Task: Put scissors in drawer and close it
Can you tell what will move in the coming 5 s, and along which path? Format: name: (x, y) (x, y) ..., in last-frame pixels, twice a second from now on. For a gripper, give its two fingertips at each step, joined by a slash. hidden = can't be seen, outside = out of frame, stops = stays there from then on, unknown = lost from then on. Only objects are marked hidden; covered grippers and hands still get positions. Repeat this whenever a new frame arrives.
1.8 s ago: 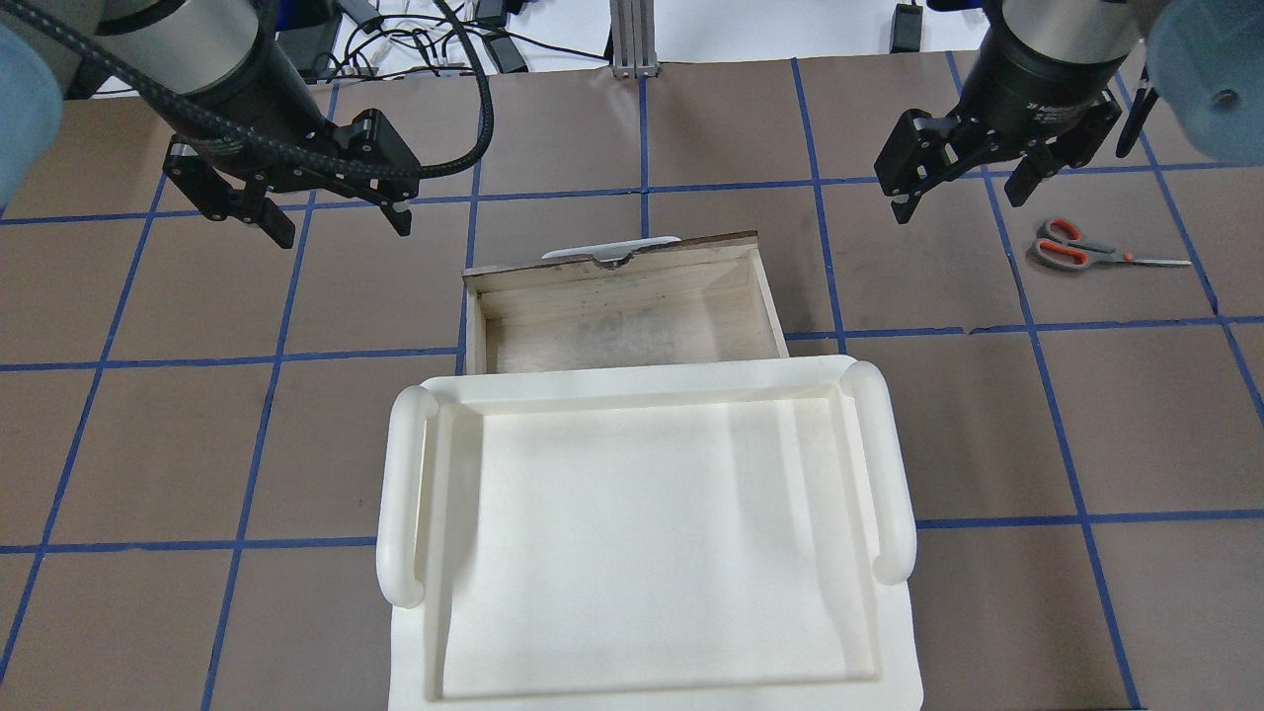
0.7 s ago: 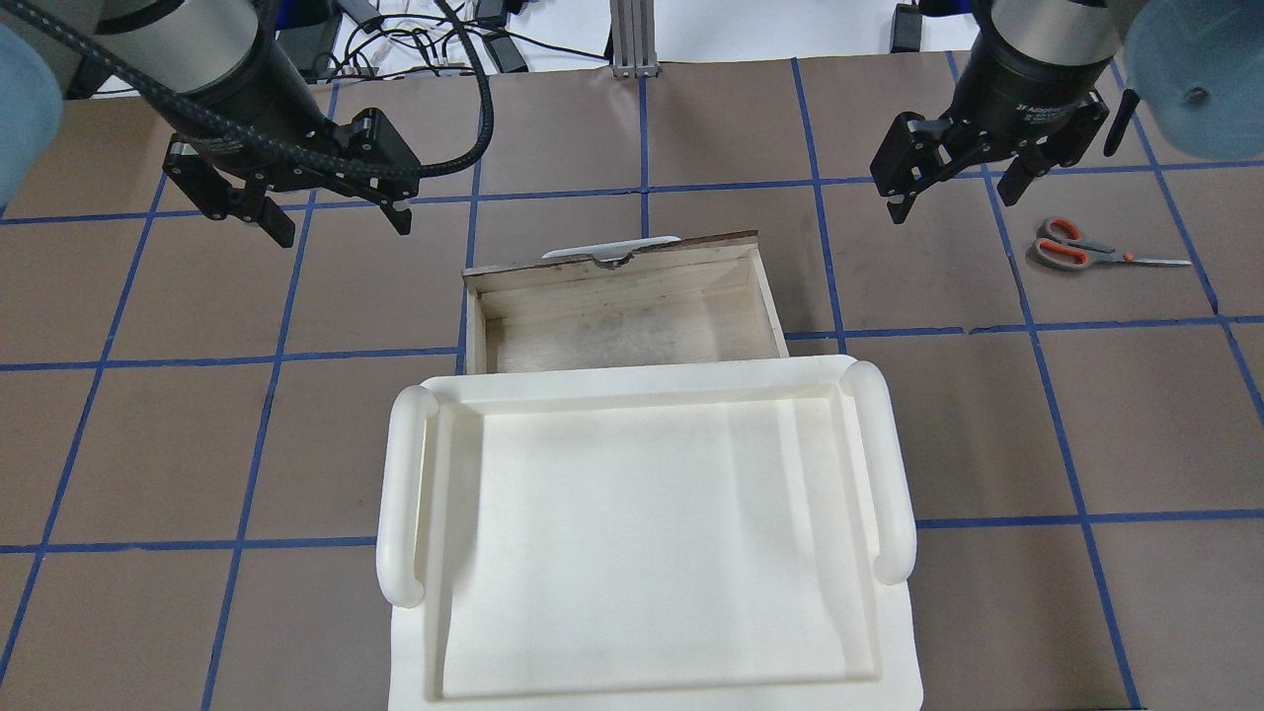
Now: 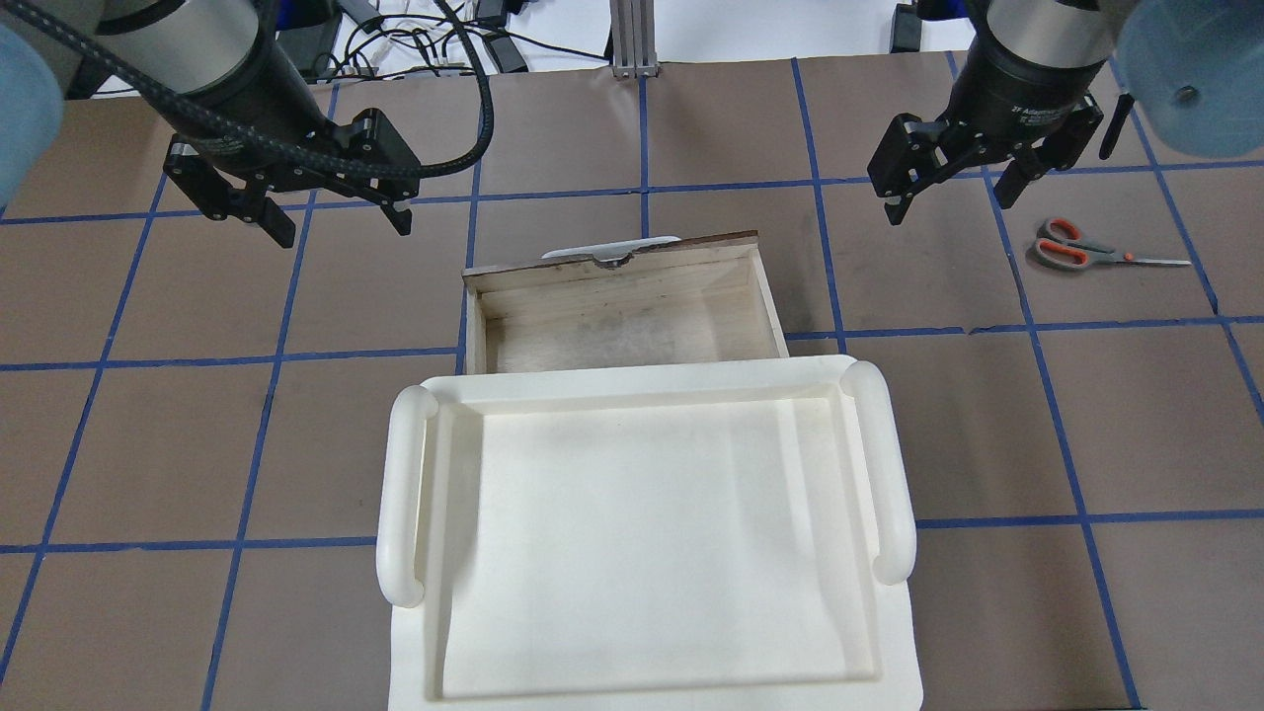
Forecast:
robot's left gripper: (295, 238)/(403, 226) (295, 238)/(403, 225) (295, 238)/(402, 225) (294, 239)/(402, 226) (294, 239)/(402, 226) (294, 239)/(402, 226) (293, 239)/(401, 226) (290, 235)/(398, 222) (276, 197)/(388, 183) (251, 202)/(366, 191) (244, 204)/(361, 195)
robot's right gripper: (895, 216)/(996, 202) (925, 200)/(1019, 175) (1075, 193)/(1137, 145) (1107, 226)/(1128, 169) (1132, 246)/(1124, 186) (1136, 257)/(1119, 199) (1133, 268)/(1115, 212) (1124, 278)/(1105, 226) (1122, 282)/(1103, 231) (1119, 282)/(1103, 238) (1120, 268)/(1112, 250)

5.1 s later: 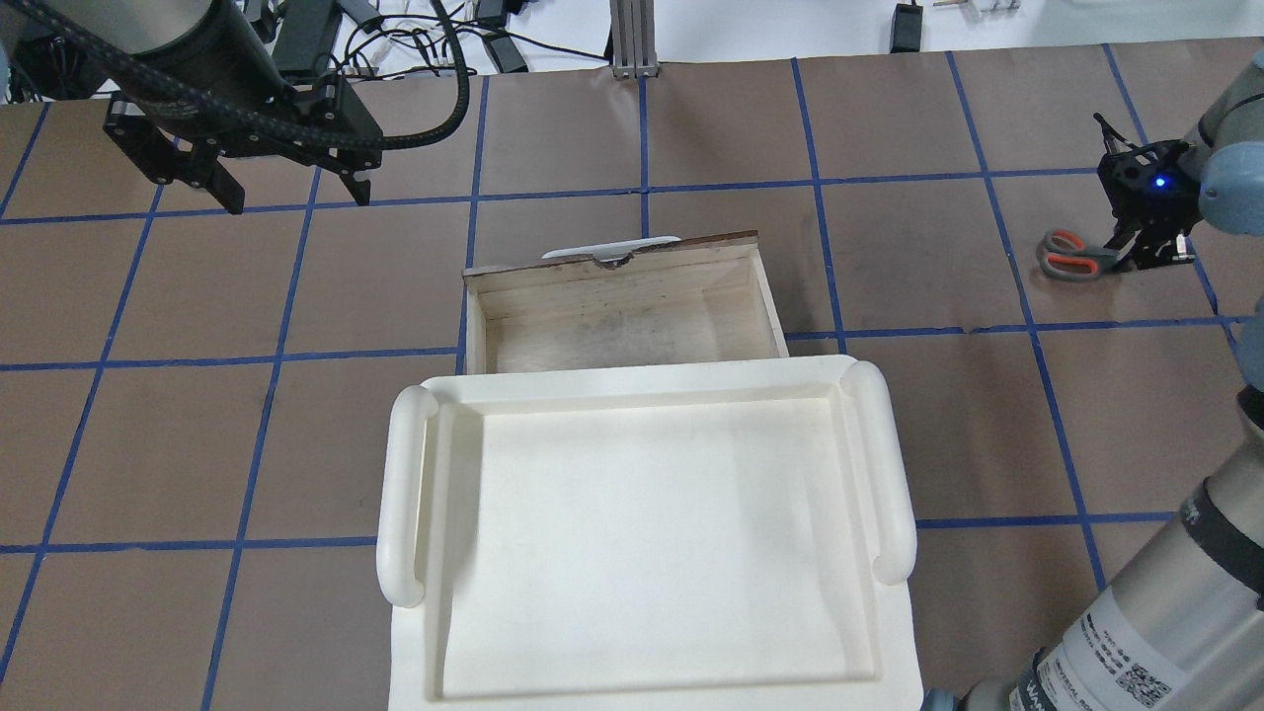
orange and grey scissors: (1100, 255) (1107, 203) (1017, 160) (834, 158) (700, 234) (622, 299) (602, 333) (607, 339) (612, 348) stops
robot's left gripper: (244, 204)/(360, 195) (243, 206)/(360, 197) (243, 207)/(359, 198) (242, 207)/(359, 198) (242, 208)/(359, 199) (242, 208)/(358, 199) (243, 210)/(359, 201) (243, 214)/(359, 205) (241, 218)/(358, 209) (237, 220)/(355, 211) (304, 199)/(409, 176)
robot's right gripper: (1122, 266)/(1114, 248) (1135, 216)/(1126, 196) (1036, 165)/(1025, 144) (858, 170)/(847, 147) (714, 243)/(704, 220) (638, 316)/(629, 294) (633, 348)/(626, 326) (633, 353)/(629, 331) (627, 360)/(628, 314) (636, 314)/(676, 247) (730, 219)/(808, 178)

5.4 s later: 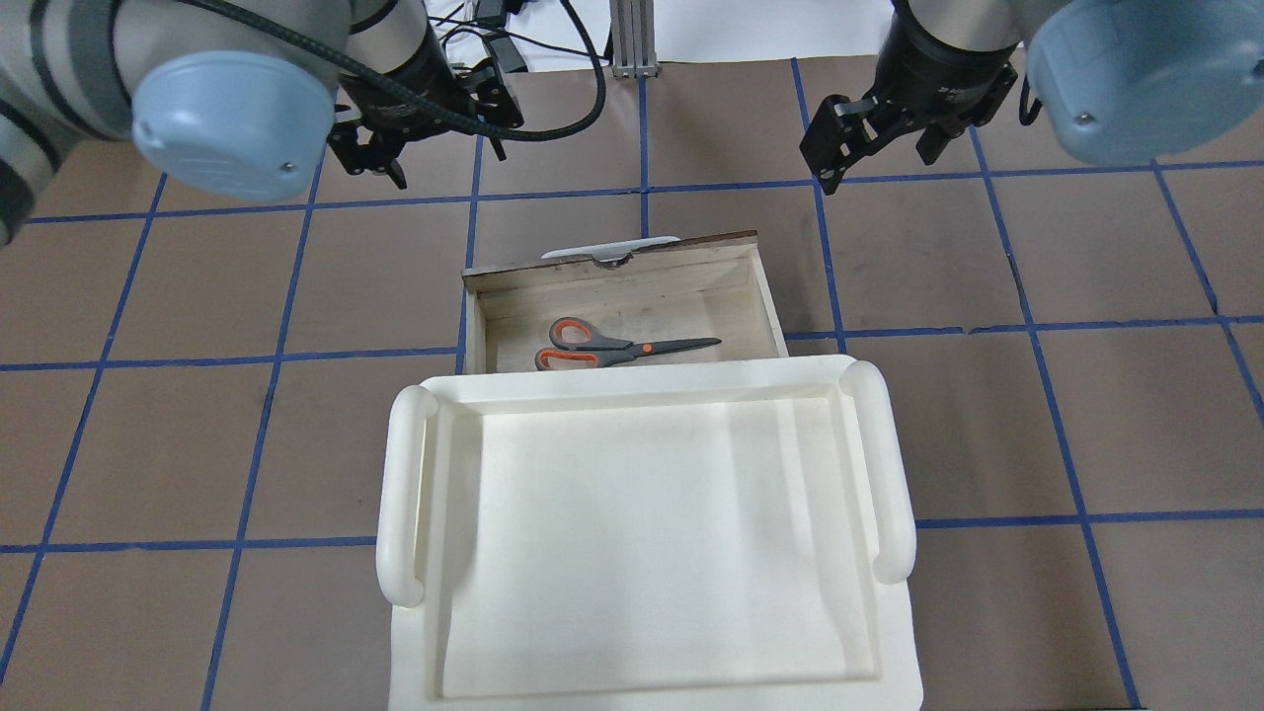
orange and grey scissors: (612, 348) (612, 348) (611, 349) (610, 350) (609, 353) (614, 361) (618, 372) (616, 385) hidden hidden hidden
wooden drawer with white handle: (624, 328) (624, 328) (624, 330) (624, 332) (625, 335) (630, 347) (633, 361) (634, 406) hidden hidden hidden
white tray-topped cabinet: (648, 541) (648, 541) (650, 559) (652, 579) (653, 592) (650, 563) (648, 541) stops
robot's left gripper: (404, 179)/(495, 152) (504, 186)/(580, 161) (563, 233)/(631, 211) (571, 272)/(638, 251) (573, 277)/(644, 256) (574, 269)/(644, 246) (575, 269)/(646, 246) (586, 311)/(662, 292) (587, 386)/(667, 371) (590, 387)/(670, 370) (536, 253)/(621, 238)
robot's right gripper: (826, 186)/(917, 159) (871, 189)/(970, 170) (878, 195)/(983, 184) (884, 200)/(990, 189) (888, 203)/(996, 192) (893, 201)/(1001, 189) stops

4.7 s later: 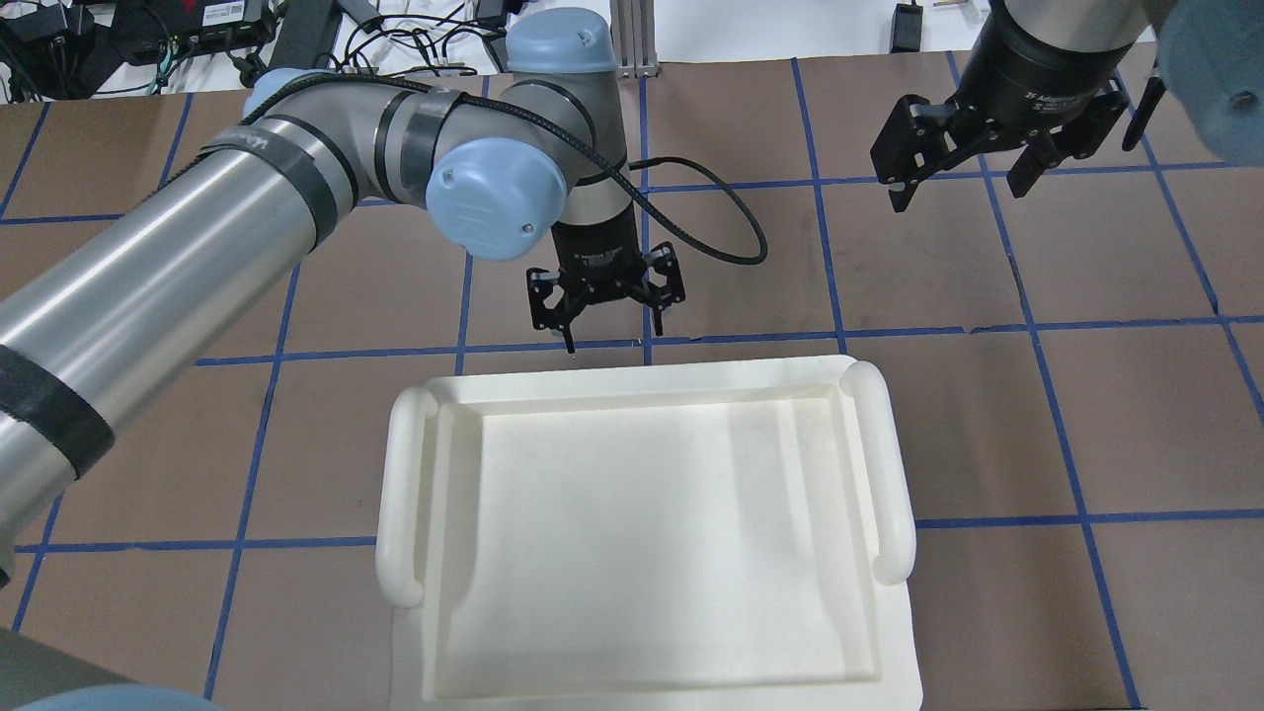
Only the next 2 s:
robot's left gripper: (576, 349)/(656, 332) (507, 211)/(599, 200) (384, 231)/(491, 231) (322, 281)/(433, 275) (311, 285)/(422, 278)

